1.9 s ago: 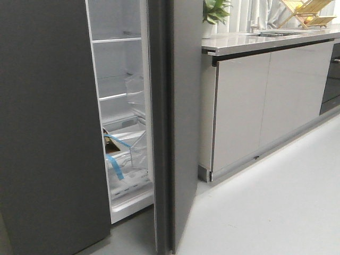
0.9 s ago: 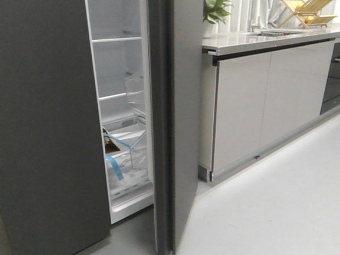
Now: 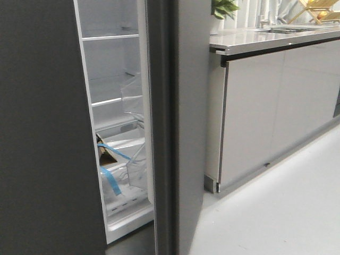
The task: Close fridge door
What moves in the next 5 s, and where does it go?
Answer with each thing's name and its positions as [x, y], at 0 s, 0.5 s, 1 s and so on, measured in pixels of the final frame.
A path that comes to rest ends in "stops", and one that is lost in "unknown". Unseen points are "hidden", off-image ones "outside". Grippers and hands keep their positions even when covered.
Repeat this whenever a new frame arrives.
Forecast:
dark gray fridge door: [174, 118] [185, 121] [184, 122] [184, 122] [178, 122] [170, 122] [166, 122] stops

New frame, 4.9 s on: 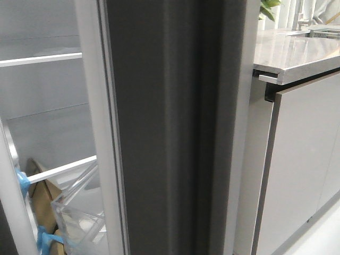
dark gray fridge door: [166, 122] [166, 122] [163, 122] [150, 123] [138, 123] [128, 124] [123, 125] stops

